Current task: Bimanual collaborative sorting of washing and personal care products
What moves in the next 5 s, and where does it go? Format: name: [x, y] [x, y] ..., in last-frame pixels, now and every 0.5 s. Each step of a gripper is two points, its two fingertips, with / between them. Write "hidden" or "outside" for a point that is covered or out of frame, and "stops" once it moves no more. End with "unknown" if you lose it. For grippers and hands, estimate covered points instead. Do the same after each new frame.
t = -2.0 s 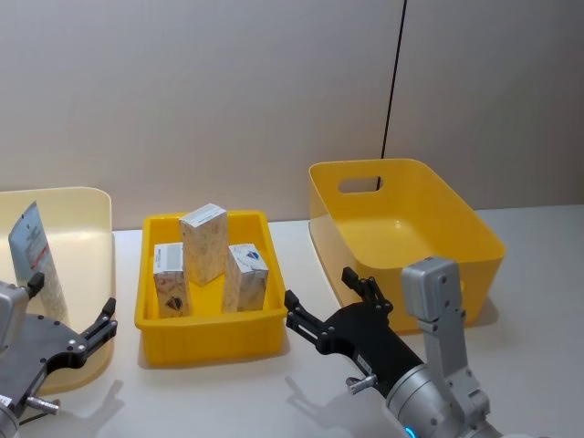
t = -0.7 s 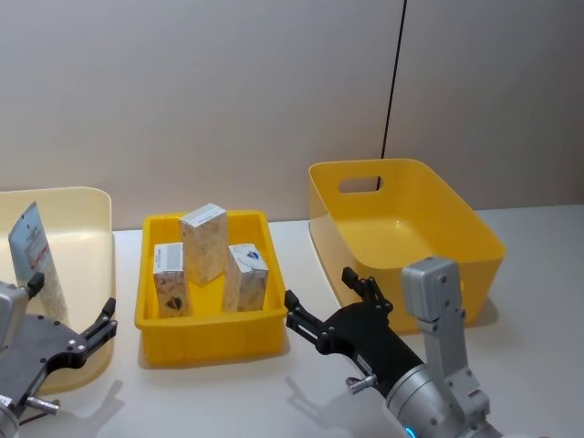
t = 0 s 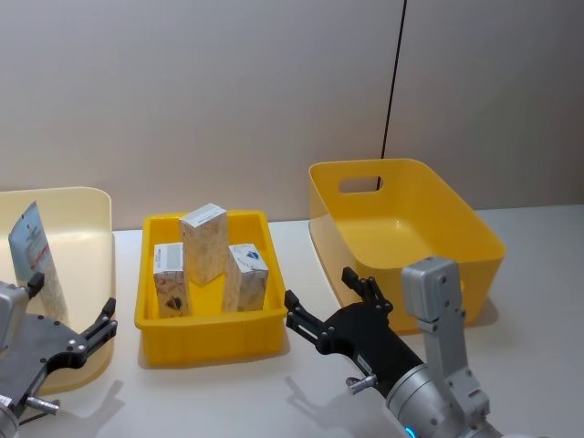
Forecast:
light blue facial cleanser tube: [39, 272] [39, 272] [39, 272] [39, 272] [39, 272] [39, 272] [39, 271] [47, 255] [58, 222] [99, 232] [140, 243]
robot's left gripper: [36, 272]/[106, 297] [27, 270]/[97, 292] outside/[64, 271] outside/[47, 258] outside/[53, 250] [3, 248]/[49, 247] [18, 247]/[36, 247] [26, 228]/[40, 229] [38, 193]/[51, 195] [70, 184]/[81, 188] [127, 210]/[136, 217]

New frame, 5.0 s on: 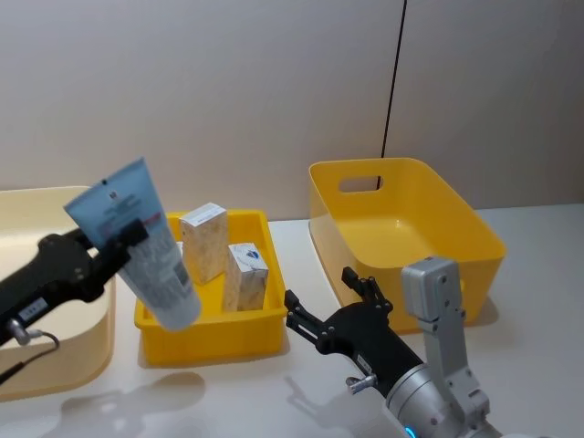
light blue facial cleanser tube: [140, 243] [162, 266] [174, 278] [176, 281] [176, 282] [175, 283] [174, 284] [174, 284] [195, 276] [262, 246] [336, 198]
robot's left gripper: [127, 210]/[136, 217] [158, 235]/[165, 243] [167, 243]/[174, 251] [169, 245]/[177, 254] [170, 246]/[178, 255] [170, 246]/[178, 255] [170, 246]/[178, 255] [168, 238]/[187, 260] [160, 232]/[192, 269] stops
robot's right gripper: [288, 297]/[344, 273] [284, 299]/[339, 274] [272, 304]/[322, 274] [237, 320]/[281, 279] [192, 335]/[234, 287] [158, 339]/[199, 289] [151, 331]/[178, 298] [149, 330]/[173, 301] [171, 317]/[192, 294] [237, 284]/[260, 265] [310, 231]/[334, 217]

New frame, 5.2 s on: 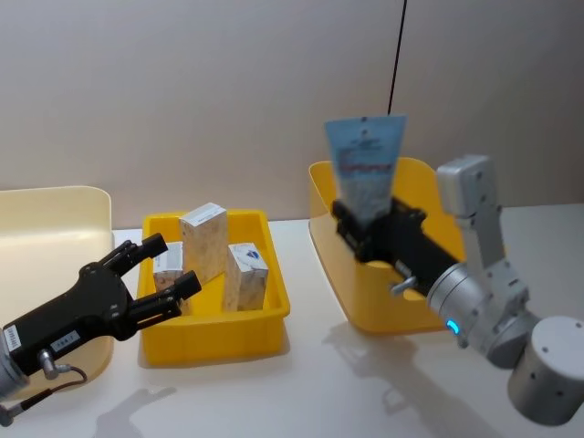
light blue facial cleanser tube: [366, 179] [424, 133] [442, 141] [437, 147] [434, 190] [435, 233] [446, 237] [453, 240] stops
robot's left gripper: [160, 232]/[192, 269] [160, 232]/[192, 269] [160, 232]/[192, 269] [160, 232]/[192, 269] [160, 232]/[192, 269] [160, 232]/[192, 269] [160, 232]/[192, 269] [160, 232]/[192, 269] [159, 235]/[193, 271] [146, 250]/[189, 283] [124, 262]/[175, 292]
robot's right gripper: [336, 207]/[362, 194] [398, 157]/[425, 149] [423, 169]/[450, 163] [419, 177]/[445, 171] [406, 181]/[452, 171] [401, 183]/[455, 172] [401, 170]/[456, 159] [403, 134]/[462, 123] [399, 133]/[458, 121] [356, 190]/[414, 174] [316, 249]/[372, 229]

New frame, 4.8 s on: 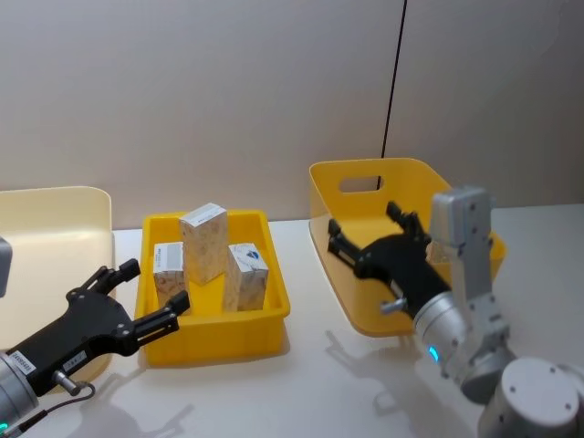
white soap box with blue logo: [245, 283] [245, 283] [245, 283] [245, 283] [245, 283] [245, 283] [245, 283] [246, 278] [249, 257] [252, 235] [268, 207]
robot's left gripper: [134, 258]/[182, 289] [106, 267]/[162, 296] [75, 271]/[137, 298] [41, 272]/[110, 298] [36, 272]/[106, 297] stops
robot's right gripper: [331, 226]/[388, 208] [295, 285]/[351, 262] [286, 299]/[342, 275] [285, 287]/[340, 263] [265, 277]/[318, 252] [242, 275]/[294, 252] [224, 277]/[276, 255] [222, 274]/[264, 257] [231, 269]/[253, 260] [232, 242]/[255, 232] [253, 189]/[277, 180]

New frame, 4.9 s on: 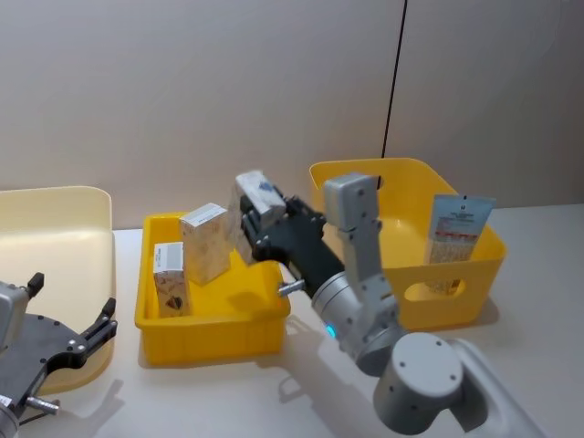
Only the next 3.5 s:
white soap box with blue logo: [255, 217] [321, 164] [396, 164] [415, 188] [399, 212] hidden hidden hidden
robot's right gripper: [245, 202]/[269, 193] [311, 148]/[337, 141] [389, 146]/[416, 141] [409, 170]/[436, 165] [391, 190]/[417, 185] [378, 212]/[403, 207] [363, 221]/[411, 211] [355, 220]/[412, 207]

